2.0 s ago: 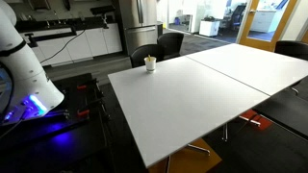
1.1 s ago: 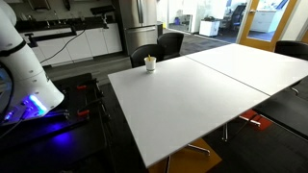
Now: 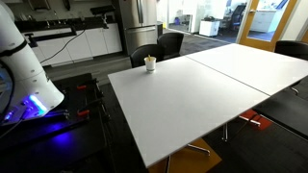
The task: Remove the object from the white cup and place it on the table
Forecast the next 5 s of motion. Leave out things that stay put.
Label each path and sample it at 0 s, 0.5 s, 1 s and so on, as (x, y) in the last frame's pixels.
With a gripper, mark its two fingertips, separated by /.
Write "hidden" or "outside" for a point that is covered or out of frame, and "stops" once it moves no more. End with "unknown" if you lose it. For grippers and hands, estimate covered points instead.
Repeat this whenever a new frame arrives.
gripper: outside (133, 5)/(117, 2) (143, 14)/(127, 11) (148, 20)/(133, 17) (148, 27)/(133, 22) (158, 36)/(144, 34) (160, 41)/(147, 39) (156, 51)/(144, 49) (156, 52)/(144, 50) (155, 54)/(144, 53) (153, 56)/(142, 55)

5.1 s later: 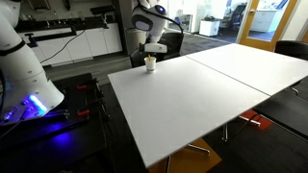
yellow pen: (151, 62) (151, 62) (151, 62) (151, 62) (151, 62) (151, 62) (151, 61) (152, 59) (152, 55) (152, 50) (157, 49)
gripper: (152, 56)/(142, 56) (150, 57)/(143, 57) (152, 59)/(146, 59) (151, 61)/(147, 61) (151, 60)/(147, 61) (149, 60)/(148, 60) (150, 58)/(149, 58) (152, 54)/(151, 55) (151, 50)/(150, 50) (151, 45)/(150, 45) (153, 41)/(152, 42)

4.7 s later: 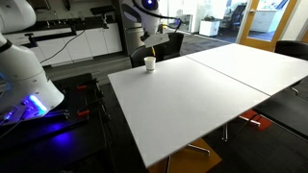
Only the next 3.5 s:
yellow pen: (153, 49) (159, 50) (165, 52) (169, 60) (166, 67) (163, 68) (169, 74) (175, 81)
gripper: (151, 43)/(150, 44) (156, 41)/(154, 42) (165, 45)/(163, 45) (171, 53)/(169, 53) (169, 63)/(168, 63) (168, 58)/(167, 57) (172, 46)/(166, 41) (174, 44)/(166, 36)

